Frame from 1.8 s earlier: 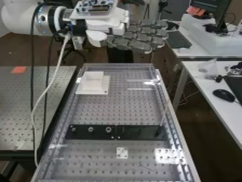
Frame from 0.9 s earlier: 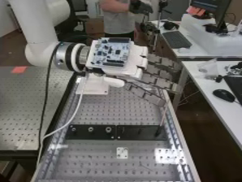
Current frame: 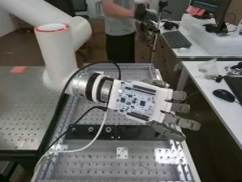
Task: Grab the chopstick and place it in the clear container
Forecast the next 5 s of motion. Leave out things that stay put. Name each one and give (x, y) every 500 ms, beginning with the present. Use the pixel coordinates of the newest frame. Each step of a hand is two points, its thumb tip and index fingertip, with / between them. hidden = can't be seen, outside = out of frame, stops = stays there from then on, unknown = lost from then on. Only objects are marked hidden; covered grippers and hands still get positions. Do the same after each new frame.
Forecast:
five-fingered robot hand: (168, 86)/(186, 96) (160, 97)/(183, 106) (161, 98)/(182, 105) (161, 99)/(180, 105) (162, 101)/(178, 105) (162, 102)/(177, 105) (163, 103)/(176, 106) (162, 104)/(169, 105) (161, 107)/(170, 106) (162, 108)/(173, 108) (161, 109)/(174, 110)
human hand, in black glove on the left: (150, 20)/(158, 19) (150, 25)/(157, 27) (151, 25)/(157, 27) (152, 25)/(158, 28) (152, 25)/(158, 28) (153, 25)/(158, 29) (153, 26)/(158, 30) (154, 27)/(158, 30) stops

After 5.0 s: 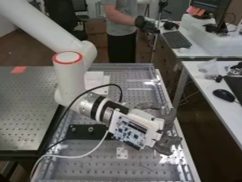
wooden chopstick: (164, 114) (164, 114) (164, 114) (163, 113) (163, 103) (157, 80) (143, 59) (135, 58) (136, 66) (137, 74) (138, 79)
five-fingered robot hand: (161, 109)/(174, 110) (162, 107)/(166, 107) (161, 108)/(166, 107) (162, 107)/(166, 106) (163, 96)/(170, 95) (157, 71)/(165, 73) (141, 49)/(147, 51) (133, 49)/(139, 51) (134, 59)/(139, 61) (135, 69)/(140, 71) (134, 74)/(140, 76)
human hand, in black glove on the left: (154, 28)/(159, 31) (155, 28)/(158, 30) (155, 26)/(158, 29) (155, 24)/(158, 26) (153, 16)/(157, 16) (150, 9)/(153, 9) (144, 7)/(148, 7) (143, 8)/(146, 8) (142, 11)/(145, 12) (142, 14)/(145, 16) (142, 17)/(145, 19)

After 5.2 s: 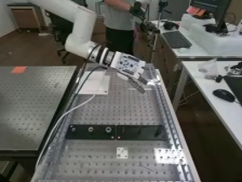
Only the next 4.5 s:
five-fingered robot hand: (134, 74)/(140, 77) (134, 72)/(143, 76) (134, 60)/(145, 64) (133, 47)/(147, 50) (132, 34)/(149, 36) (133, 22)/(150, 25) (134, 11)/(152, 15) (136, 5)/(156, 10) (139, 5)/(160, 12) (139, 5)/(160, 11)

